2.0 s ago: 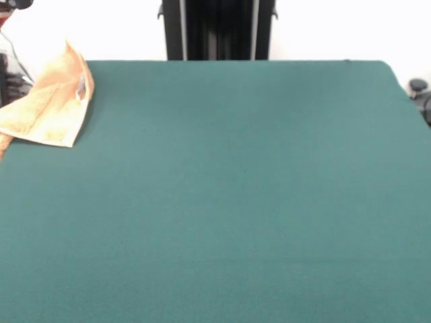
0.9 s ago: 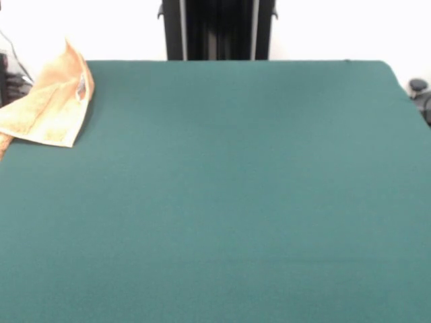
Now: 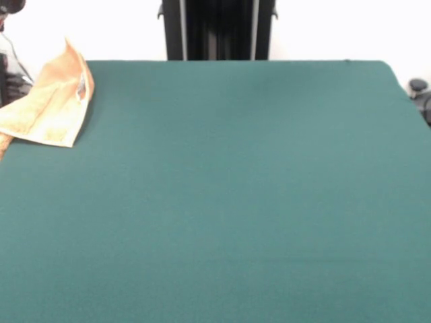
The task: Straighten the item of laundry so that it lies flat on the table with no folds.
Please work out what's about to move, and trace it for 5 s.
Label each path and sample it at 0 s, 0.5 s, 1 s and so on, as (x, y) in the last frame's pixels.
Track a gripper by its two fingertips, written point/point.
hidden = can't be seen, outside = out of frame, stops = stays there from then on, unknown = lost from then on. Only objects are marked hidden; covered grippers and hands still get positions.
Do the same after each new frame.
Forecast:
gripper: outside/(3, 34) outside outside outside outside outside outside outside outside/(2, 6) (29, 41)/(32, 27) (49, 59)/(52, 45)

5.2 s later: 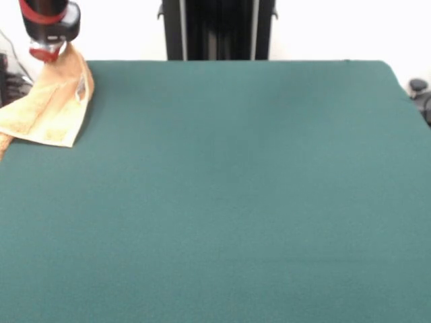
gripper: (53, 69)/(57, 55) (47, 78)/(55, 65) (46, 78)/(54, 65) (42, 75)/(51, 62) (41, 74)/(49, 60) (40, 73)/(49, 60) (31, 70)/(40, 57) (21, 67)/(31, 55) (16, 65)/(26, 53) (20, 57)/(20, 57) (21, 57)/(21, 57)

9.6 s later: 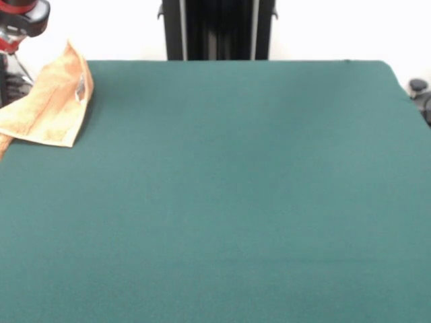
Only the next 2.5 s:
gripper: (16, 52)/(16, 52) (16, 52)/(16, 52) (11, 43)/(11, 43) outside outside outside

